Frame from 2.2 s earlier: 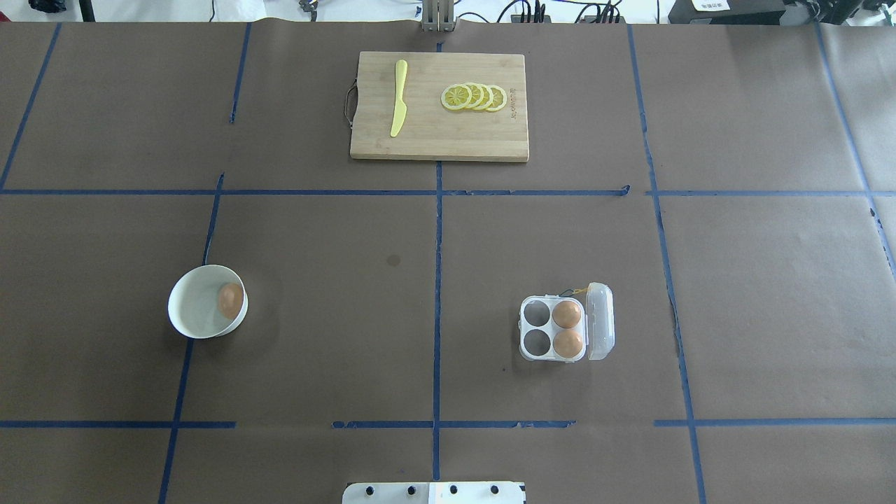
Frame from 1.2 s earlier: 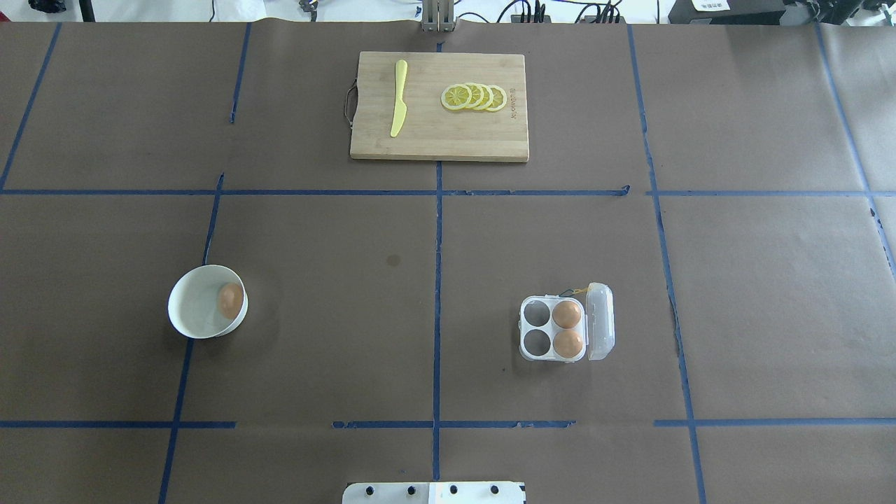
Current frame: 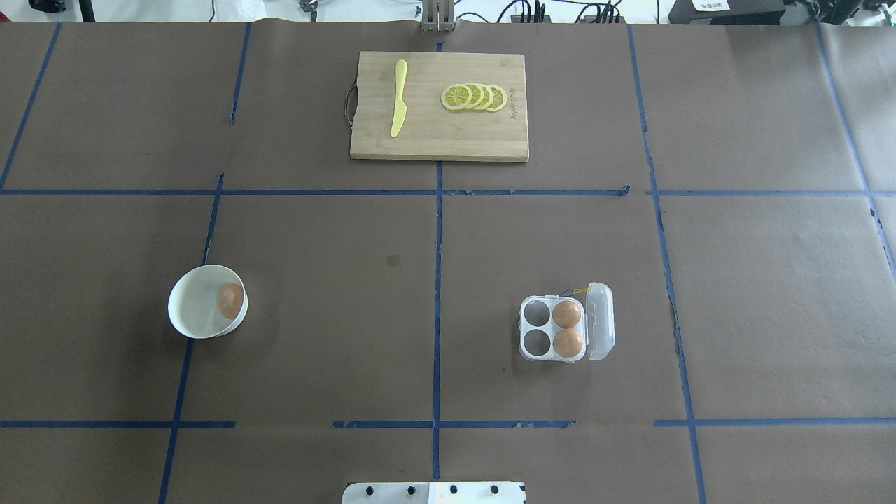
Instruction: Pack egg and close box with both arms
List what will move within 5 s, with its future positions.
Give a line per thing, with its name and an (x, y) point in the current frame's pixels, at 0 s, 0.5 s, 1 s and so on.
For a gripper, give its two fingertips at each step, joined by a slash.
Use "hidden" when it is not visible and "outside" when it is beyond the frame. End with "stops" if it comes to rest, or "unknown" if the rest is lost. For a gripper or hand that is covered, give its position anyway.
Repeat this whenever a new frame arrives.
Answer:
robot's left gripper: outside outside outside/(3, 190) (60, 235)/(97, 234) (148, 271)/(182, 264) (187, 284)/(222, 276) (195, 301)/(230, 294) (197, 306)/(232, 299) (196, 307)/(231, 301) (198, 307)/(233, 301) (203, 304)/(229, 299)

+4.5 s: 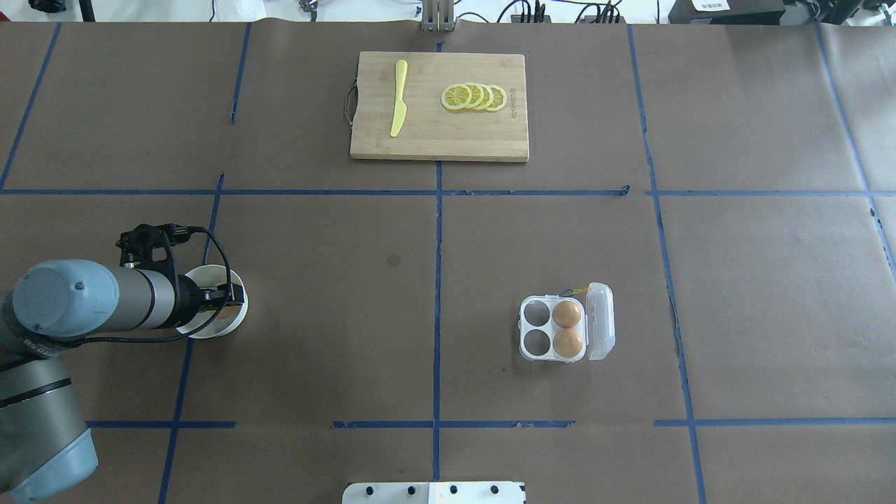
brown egg: (228, 302) (223, 301) (225, 297) (290, 276) (356, 254) (416, 252) (467, 282) (518, 311) (551, 329) (551, 329) (543, 331)
robot's left gripper: (198, 307)/(233, 301) (203, 304)/(229, 299) (192, 292)/(219, 291) (219, 250)/(244, 258) (339, 218)/(359, 235) (431, 253)/(448, 278) (504, 291)/(518, 318) (534, 314)/(548, 341) (546, 318)/(560, 345) (544, 318)/(558, 345) (537, 320)/(551, 346)

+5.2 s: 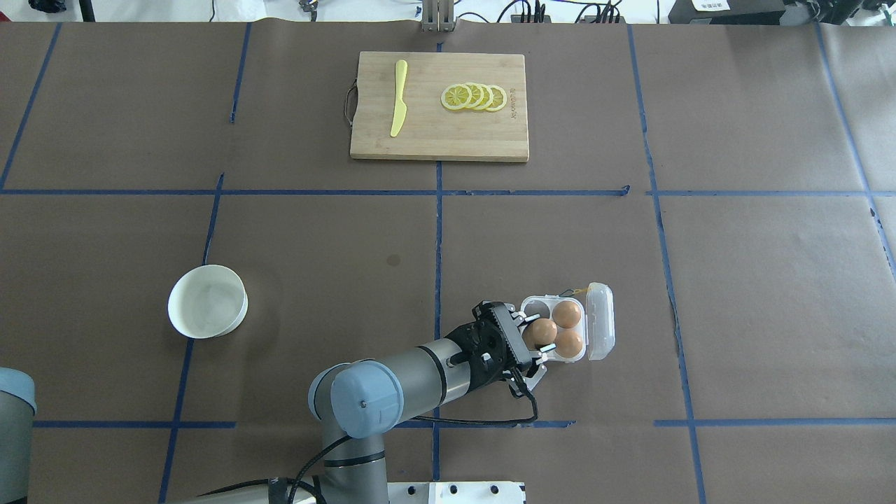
robot's left gripper: (535, 321)/(549, 347) (538, 320)/(552, 346) (532, 310)/(559, 357) (527, 295)/(557, 345) (486, 254)/(516, 301) (345, 177)/(378, 219) (138, 99)/(184, 136) outside outside outside outside
robot's right gripper: outside outside outside outside outside outside outside outside outside outside (817, 217)/(818, 217)

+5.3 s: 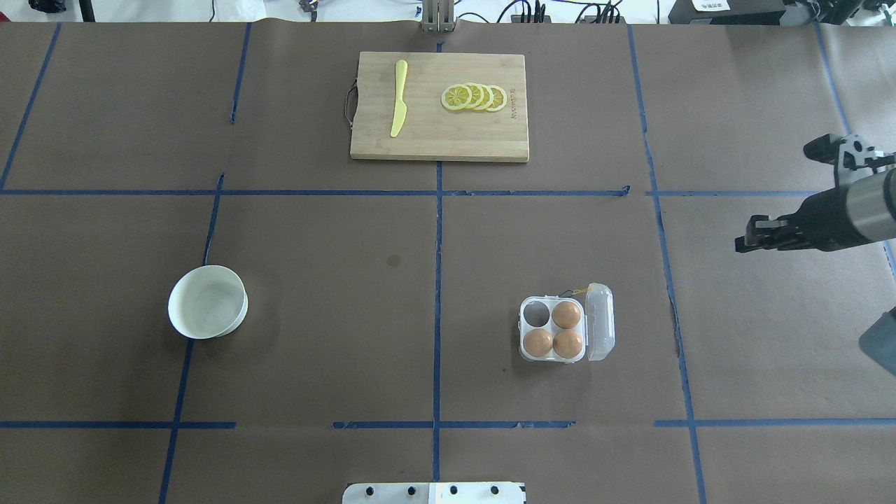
robot's right gripper: (734, 246)/(734, 246) (619, 285)/(619, 285) (582, 294)/(582, 294) (587, 290)/(589, 290) (661, 259)/(692, 263) (800, 232)/(853, 225) outside outside outside outside outside

